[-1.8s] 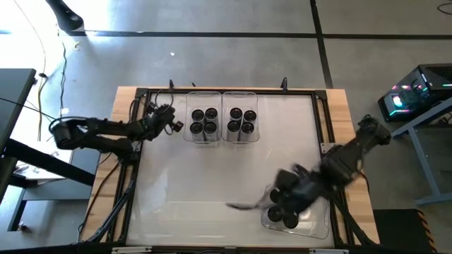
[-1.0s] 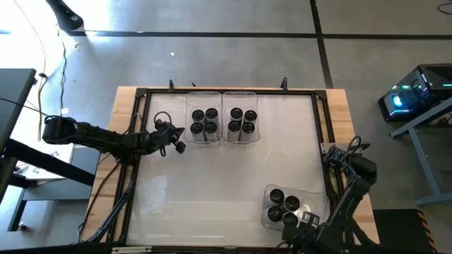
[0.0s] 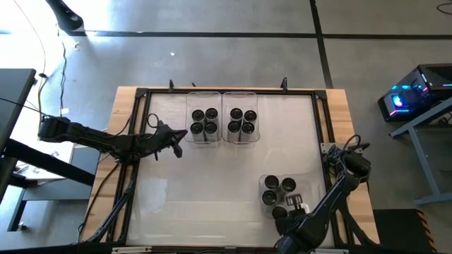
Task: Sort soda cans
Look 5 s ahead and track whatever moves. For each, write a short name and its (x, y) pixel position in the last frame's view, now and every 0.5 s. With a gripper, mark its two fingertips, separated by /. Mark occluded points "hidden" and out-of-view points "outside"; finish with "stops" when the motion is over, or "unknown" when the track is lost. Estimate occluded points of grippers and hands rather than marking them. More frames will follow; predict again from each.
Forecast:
silver can with black top: (283, 189) (278, 183) stops
silver can with black top: (281, 208) (282, 201) (282, 202) (282, 202) (282, 202) (282, 202) (282, 202) hidden hidden (282, 195) (286, 193)
robot's right gripper: (297, 216)/(297, 216) (297, 207)/(297, 207) (300, 210)/(300, 208) (292, 220)/(293, 207) (283, 219)/(281, 201) (284, 216)/(279, 200) (283, 215)/(277, 200) (284, 210)/(279, 196) (285, 203)/(282, 192) (287, 201)/(288, 190) (292, 209)/(296, 199)

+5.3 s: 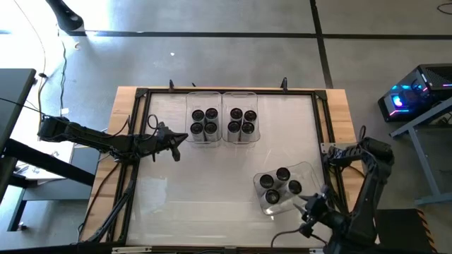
silver can with black top: (279, 179) (280, 181) (280, 180) (280, 180) (280, 183) (281, 181) (281, 181) (281, 183) (281, 190) stops
robot's right gripper: (294, 204)/(298, 197) (299, 209)/(302, 201) (302, 208)/(309, 196) (305, 194)/(306, 180) (302, 195)/(296, 178) (304, 195)/(300, 177) (304, 193)/(300, 176) (302, 190)/(299, 172) (290, 184)/(290, 165) (299, 191)/(302, 173) (289, 208)/(293, 190)

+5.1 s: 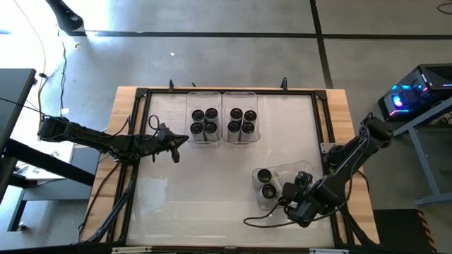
silver can with black top: (281, 192) (279, 186) (277, 180) (275, 174) (275, 174) (275, 174) (274, 173) (273, 171) (275, 171) (277, 172) hidden
robot's left gripper: (188, 137)/(189, 138) (188, 137)/(189, 138) (188, 137)/(189, 138) (189, 138)/(189, 138) (189, 138)/(189, 138) (189, 138)/(189, 139) (189, 138)/(189, 139) (189, 138)/(189, 139) (189, 138)/(189, 139) (190, 139)/(190, 139) (194, 161)/(194, 161)
robot's right gripper: (287, 206)/(291, 188) (281, 201)/(287, 183) (280, 183)/(289, 166) (279, 176)/(287, 160) (304, 189)/(305, 170) (303, 191)/(299, 174) (298, 187)/(296, 170) (296, 187)/(295, 171) (302, 190)/(303, 178) (315, 197)/(318, 184) (284, 214)/(287, 201)

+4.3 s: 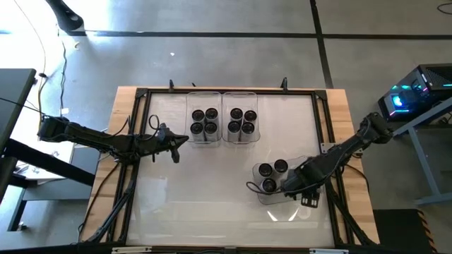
silver can with black top: hidden hidden hidden (238, 192) (237, 184) (235, 179) (233, 179) (210, 171) (190, 168) (190, 169) (195, 164)
robot's left gripper: (189, 138)/(189, 139) (193, 147)/(193, 147) (200, 187)/(198, 192) (223, 177)/(219, 192) (225, 173)/(222, 190) (229, 171)/(226, 188) (227, 176)/(224, 191) (193, 150)/(191, 163) (181, 157)/(174, 171) stops
robot's right gripper: (312, 193)/(314, 180) (303, 209)/(306, 196) (259, 208)/(259, 195) (249, 199)/(248, 186) (247, 189)/(248, 176) (245, 187)/(246, 175) (244, 190)/(245, 175) (252, 167)/(255, 148) (214, 171)/(215, 152) (214, 178)/(212, 161) (215, 181)/(214, 160)

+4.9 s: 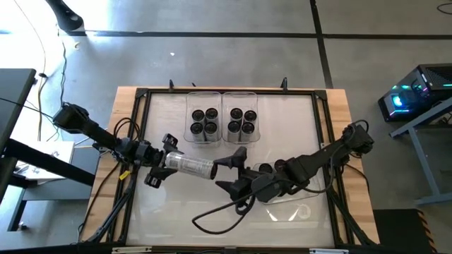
silver can with black top: (191, 165) (206, 162) (221, 158) (241, 159) (283, 176) hidden hidden hidden (280, 190) (280, 190) (280, 185)
robot's left gripper: (182, 155)/(176, 170) (183, 156)/(177, 171) (185, 155)/(179, 171) (195, 150)/(192, 171) (195, 150)/(192, 172) (196, 151)/(192, 172) (196, 151)/(193, 172) (196, 151)/(193, 172) (196, 151)/(193, 172) (199, 158)/(195, 178) (199, 157)/(196, 176)
robot's right gripper: (216, 181)/(215, 161) (206, 179)/(204, 161) (205, 177)/(205, 165) (257, 173)/(260, 157) (302, 201)/(307, 189) (295, 186)/(302, 175) (283, 194)/(287, 183) (279, 195)/(284, 180) (284, 198)/(290, 181) (300, 232)/(306, 218) (303, 200)/(306, 196)

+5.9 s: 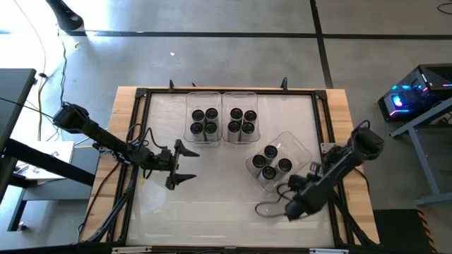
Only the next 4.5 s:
clear plastic bin: (279, 162) (279, 162) (277, 156) (275, 152) (275, 150) (278, 147) (284, 141) stops
silver can with black top: (256, 167) (256, 167) (256, 162) (255, 158) (255, 157) (261, 152) (274, 143) stops
silver can with black top: (268, 157) (268, 157) (266, 153) (264, 149) (264, 148) (272, 148) (288, 147) stops
silver can with black top: (266, 177) (266, 177) (265, 172) (265, 167) (265, 166) (266, 162) (269, 154) stops
silver can with black top: (280, 170) (279, 171) (278, 165) (277, 160) (277, 159) (278, 159) stops
robot's left gripper: (200, 157)/(196, 176) (207, 163)/(205, 182) (220, 171)/(219, 190) (220, 171)/(219, 190) (219, 169)/(218, 187) (222, 166)/(223, 184) (223, 168)/(223, 185) stops
robot's right gripper: (312, 180)/(313, 177) (278, 205)/(279, 204) (291, 173)/(292, 173) (300, 152)/(300, 152) (277, 196)/(277, 196) (258, 184)/(258, 184) (292, 173)/(292, 173) (309, 173)/(309, 173) (306, 157)/(306, 157) (308, 154)/(308, 154)

